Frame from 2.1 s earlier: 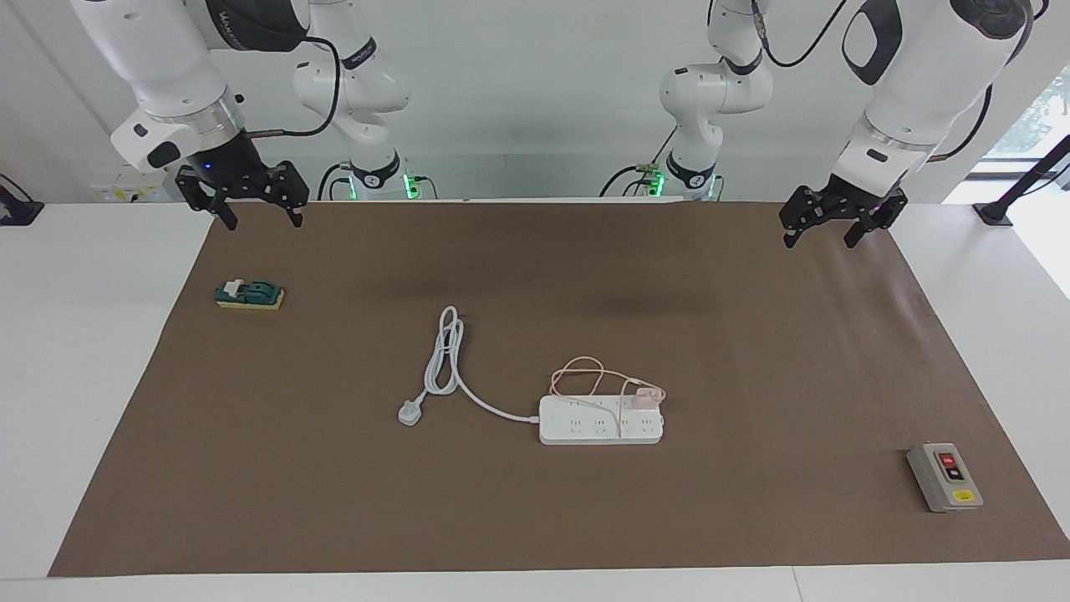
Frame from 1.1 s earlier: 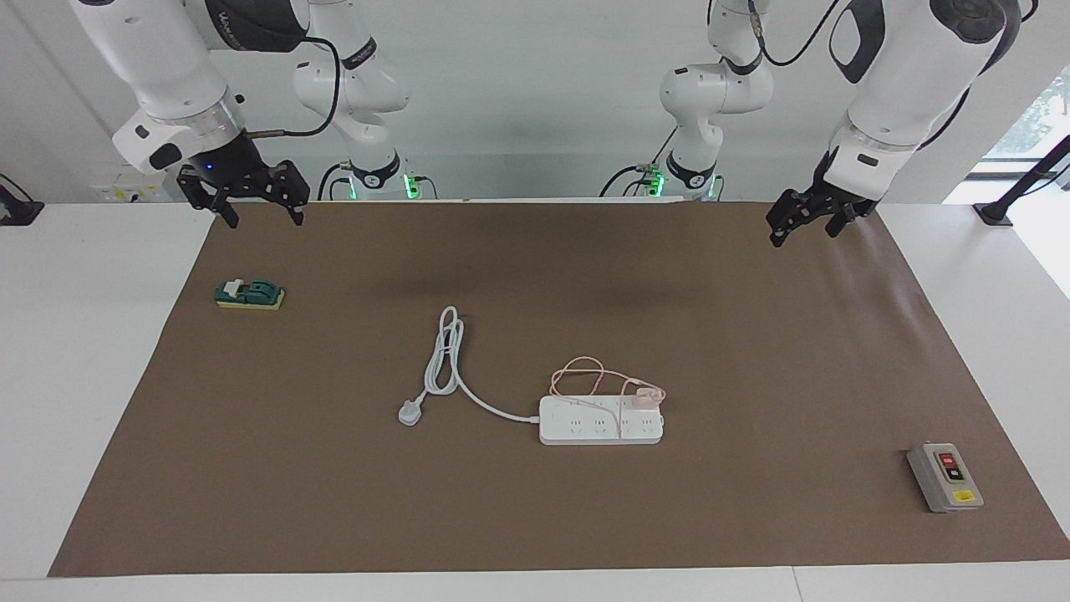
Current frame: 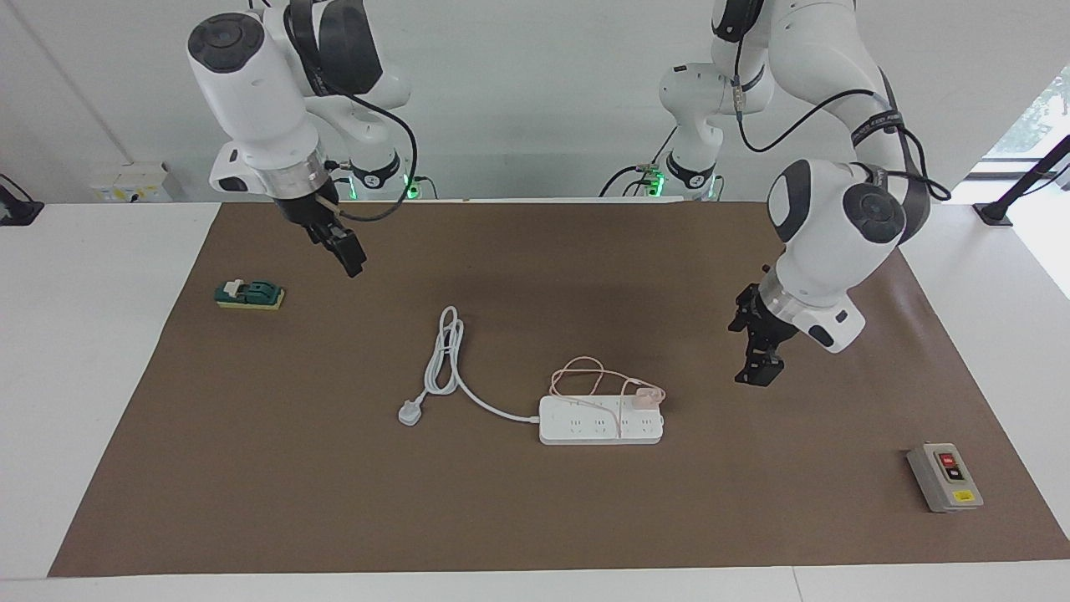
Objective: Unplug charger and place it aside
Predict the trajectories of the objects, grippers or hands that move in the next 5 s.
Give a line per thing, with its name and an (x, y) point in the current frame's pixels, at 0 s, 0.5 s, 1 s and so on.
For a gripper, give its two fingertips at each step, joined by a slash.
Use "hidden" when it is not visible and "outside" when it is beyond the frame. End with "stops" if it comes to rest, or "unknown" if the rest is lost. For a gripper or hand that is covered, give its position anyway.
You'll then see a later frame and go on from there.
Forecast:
robot's left gripper: (743, 380)/(735, 333) (703, 421)/(692, 374) (683, 431)/(670, 386) (664, 426)/(653, 383) stops
robot's right gripper: (323, 243)/(356, 274) (399, 288)/(414, 328) (461, 332)/(465, 376) (506, 374)/(509, 420) (536, 378)/(543, 424) (559, 380)/(570, 423) (552, 381)/(564, 424) (560, 387)/(569, 431) stops

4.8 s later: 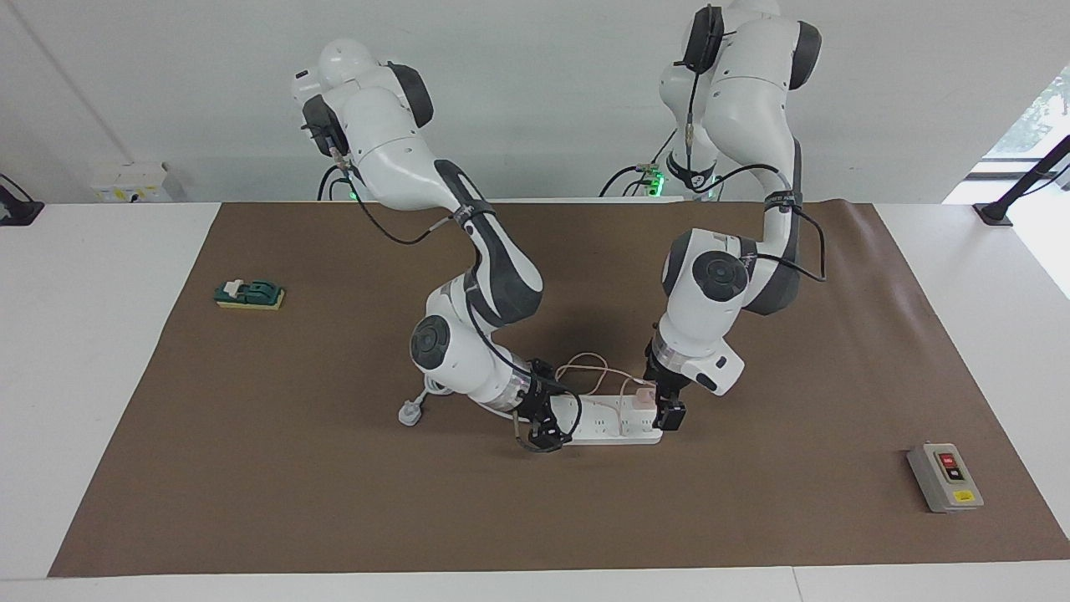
pink charger with cable: (649, 398) (649, 398) (649, 398) (649, 398) (647, 396) (650, 393) (724, 353) (840, 322) (831, 326) (819, 354) (816, 361)
robot's left gripper: (661, 425)/(651, 382) (660, 426)/(650, 382) (659, 426)/(650, 382) (654, 421)/(647, 384) (651, 409)/(648, 394) (651, 408)/(649, 393) (721, 367)/(720, 352) (857, 332)/(857, 318) (833, 331)/(838, 320) (820, 331)/(841, 301) (821, 304)/(854, 279)
robot's right gripper: (562, 394)/(568, 439) (561, 398)/(565, 443) (561, 400)/(565, 442) (561, 400)/(565, 442) (561, 400)/(565, 442) (561, 401)/(565, 442) (561, 400)/(565, 442) (557, 380)/(563, 426) (500, 354)/(514, 399) (391, 297)/(437, 315) (295, 254)/(354, 256)

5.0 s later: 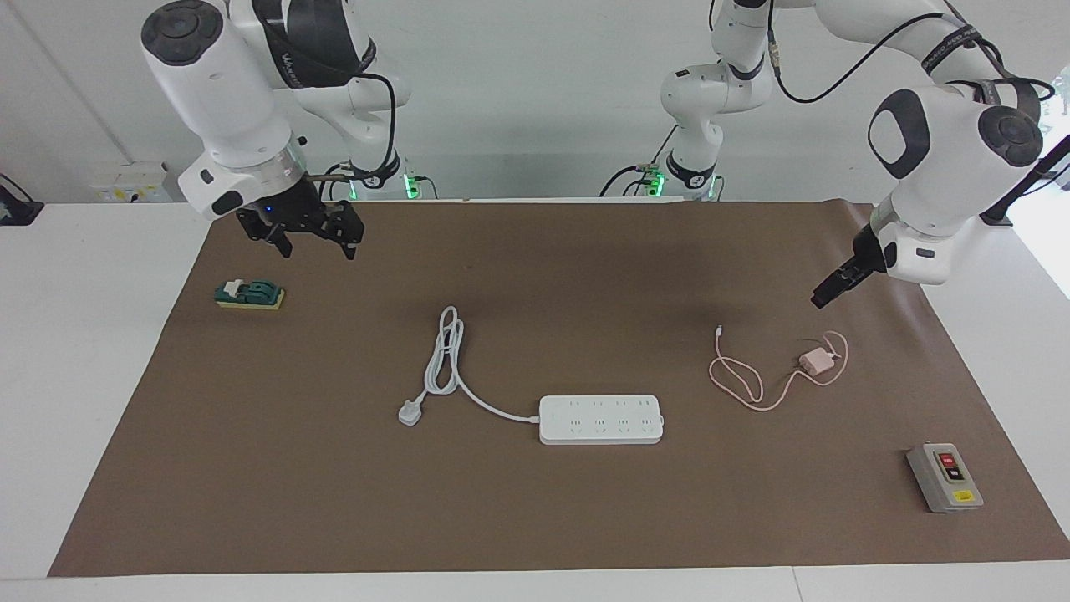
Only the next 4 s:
robot's left gripper: (821, 303)/(855, 278) (818, 290)/(859, 270) (802, 279)/(849, 263) (798, 277)/(846, 262) (798, 264)/(844, 252) (781, 250)/(828, 239) stops
robot's right gripper: (292, 253)/(350, 255) (230, 234)/(287, 237) (216, 235)/(275, 240) (211, 245)/(273, 246) (216, 247)/(278, 246) (221, 248)/(282, 247) (222, 247)/(282, 248) (227, 246)/(287, 247) (231, 245)/(289, 246)

